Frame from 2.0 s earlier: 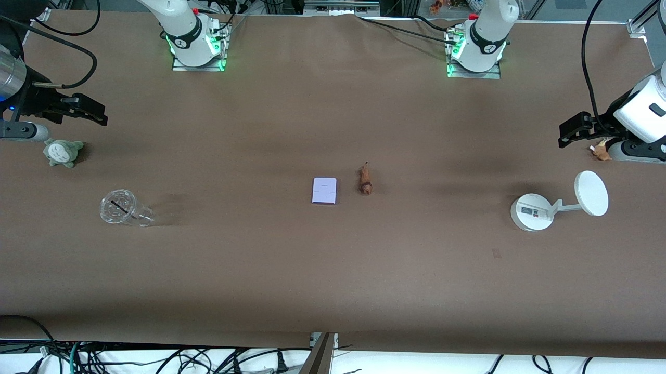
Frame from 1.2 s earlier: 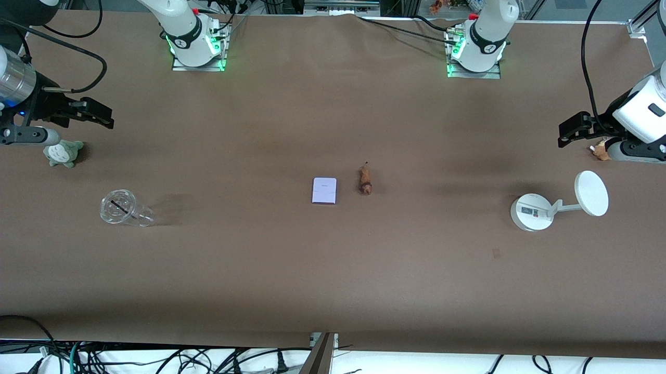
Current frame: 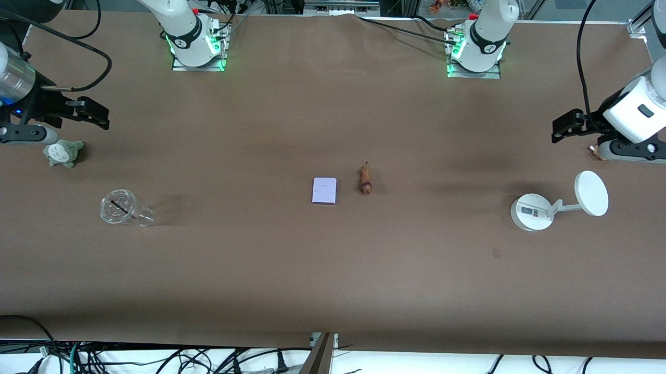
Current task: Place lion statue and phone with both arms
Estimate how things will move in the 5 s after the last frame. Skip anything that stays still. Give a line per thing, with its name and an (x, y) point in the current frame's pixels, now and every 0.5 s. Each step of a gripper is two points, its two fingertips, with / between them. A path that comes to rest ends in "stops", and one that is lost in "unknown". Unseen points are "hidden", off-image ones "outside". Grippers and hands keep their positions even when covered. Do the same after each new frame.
small brown lion statue: (366, 180) hidden hidden hidden hidden hidden hidden hidden (482, 209) stops
robot's left gripper: (555, 139)/(597, 143) (487, 150)/(521, 158) (401, 166)/(432, 169) (356, 178)/(385, 178) (346, 177)/(373, 178) (354, 181)/(368, 181) (385, 183)/(396, 182) (457, 203)/(469, 203) (473, 208)/(484, 208) (471, 210)/(482, 211) (470, 209)/(496, 211)
robot's right gripper: (63, 125)/(106, 126) (72, 127)/(115, 127) (76, 129)/(118, 130) (77, 129)/(118, 130) (77, 129)/(118, 130) (79, 128)/(120, 128) (80, 127)/(121, 128) (111, 136)/(149, 137) (186, 160)/(221, 162) (248, 183)/(280, 185) (281, 199)/(310, 199)

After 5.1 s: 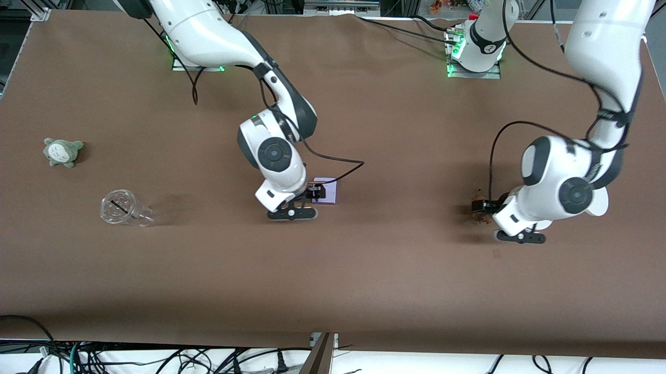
lavender folded phone: (325, 190) (325, 190) (325, 190) (325, 190) (325, 190) (323, 190) (296, 197) (238, 205) (204, 214) (191, 219) (185, 221)
robot's left gripper: (474, 208)/(502, 211) (510, 204)/(545, 208) (561, 179)/(603, 183) (570, 160)/(613, 164) (566, 143)/(609, 147) (563, 143)/(605, 148) stops
robot's right gripper: (286, 199)/(314, 199) (304, 199)/(331, 197) (306, 202)/(333, 199) (310, 201)/(336, 200) (312, 200)/(335, 201) (310, 199)/(333, 201) (277, 207)/(302, 212) (213, 218)/(240, 220) (190, 228)/(215, 227) (178, 231)/(202, 229) (172, 233)/(196, 230)

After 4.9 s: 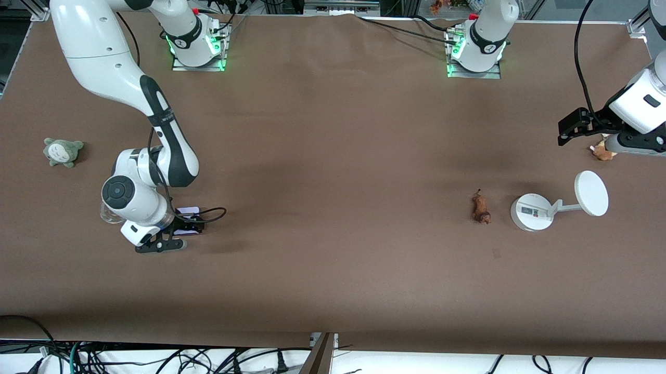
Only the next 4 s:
robot's right gripper: (174, 233)/(198, 230) (168, 233)/(192, 230) (165, 233)/(192, 230) (163, 229)/(191, 225) (161, 192)/(193, 190) (122, 133)/(160, 135) (102, 130)/(143, 133) (90, 133)/(130, 134) (73, 128)/(114, 129)

